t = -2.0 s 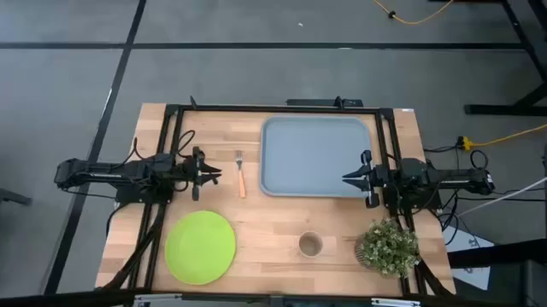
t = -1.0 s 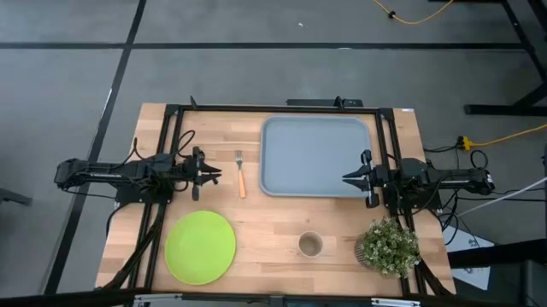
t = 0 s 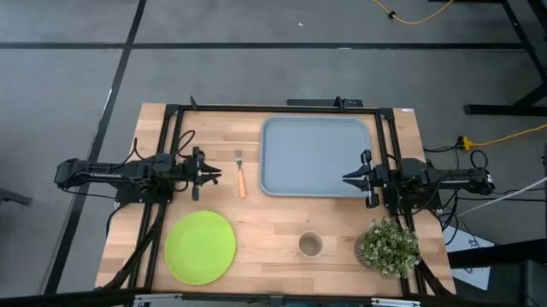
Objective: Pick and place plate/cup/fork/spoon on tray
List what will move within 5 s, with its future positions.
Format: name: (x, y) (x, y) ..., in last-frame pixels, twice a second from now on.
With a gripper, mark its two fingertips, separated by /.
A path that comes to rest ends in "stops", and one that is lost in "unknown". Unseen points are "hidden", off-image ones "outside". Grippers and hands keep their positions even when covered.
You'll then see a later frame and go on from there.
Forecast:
robot's left gripper: (222, 172)/(222, 174) (222, 172)/(222, 174) (222, 172)/(222, 174) (222, 172)/(222, 174) (222, 171)/(222, 174) (213, 146)/(213, 148) (239, 148)/(240, 151) (256, 142)/(258, 144) (245, 161)/(247, 162) (243, 174)/(245, 174) (242, 174)/(245, 174)

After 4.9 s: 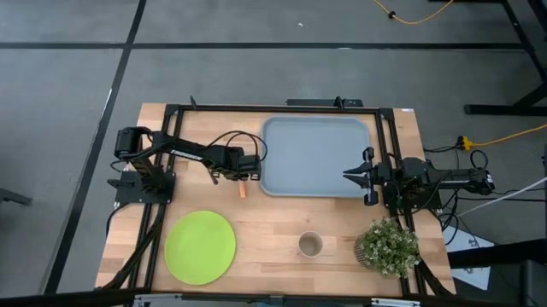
robot's left gripper: (242, 174)/(245, 174) (241, 174)/(243, 174) (241, 178)/(244, 178) (240, 185)/(242, 185) (238, 185)/(241, 186) (238, 174)/(238, 174) (241, 173)/(241, 173) (248, 185)/(248, 185) (241, 178)/(246, 182) (252, 170)/(257, 173) (242, 167)/(248, 169)

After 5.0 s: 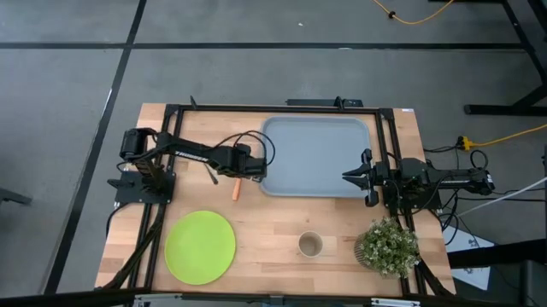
fork with orange handle: (239, 177) (234, 177) (234, 177) (234, 177) (243, 172) (258, 164) (273, 156) (278, 156) stops
robot's left gripper: (242, 167)/(248, 169) (239, 177)/(245, 180) (231, 182)/(237, 184) (232, 187)/(235, 188) (254, 168)/(257, 168) (271, 159)/(273, 159) (275, 161)/(279, 161) (276, 164)/(280, 165) (288, 153)/(292, 155) (288, 154)/(292, 155) (285, 151)/(289, 152)

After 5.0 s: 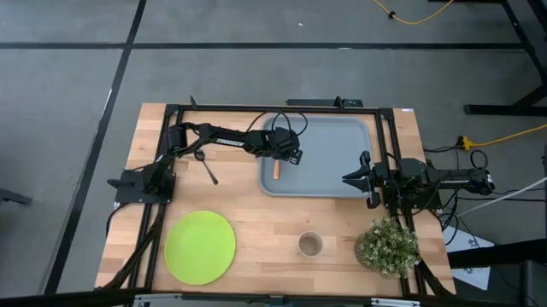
robot's left gripper: (285, 151)/(289, 152) (283, 149)/(287, 151) (282, 150)/(286, 151) (283, 165)/(287, 167) (282, 167)/(286, 169) (279, 165)/(284, 166) (262, 140)/(266, 143) (208, 157)/(213, 158) (202, 171)/(207, 169) (200, 168)/(204, 166) (203, 164)/(208, 162)

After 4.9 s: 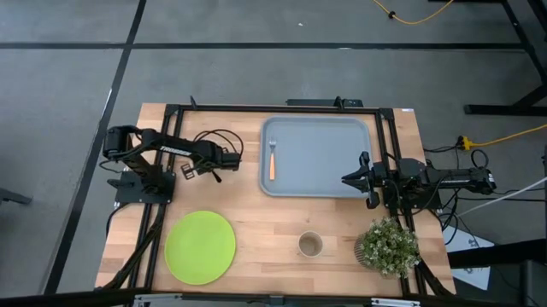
black spoon: (209, 166) (209, 166) (209, 166) (209, 166) (221, 164) (248, 159) (276, 153) (279, 156) (283, 158) (287, 159) (289, 159)
robot's left gripper: (203, 164)/(208, 162) (204, 164)/(208, 161) (204, 165)/(209, 163) (207, 168)/(211, 166) (210, 168)/(210, 168) (250, 148)/(250, 148) (280, 150)/(280, 150) (281, 154)/(282, 154) (283, 154)/(284, 154) (285, 153)/(286, 153) (298, 146)/(299, 146)

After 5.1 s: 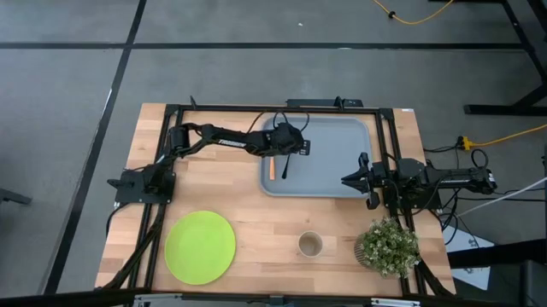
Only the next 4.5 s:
robot's left gripper: (298, 143)/(299, 144) (307, 144)/(307, 144) (306, 142)/(306, 142) (301, 147)/(301, 147) (298, 145)/(298, 145) (294, 143)/(294, 143) (293, 145)/(293, 145) (293, 144)/(293, 144) (294, 157)/(294, 157) (293, 155)/(293, 155)

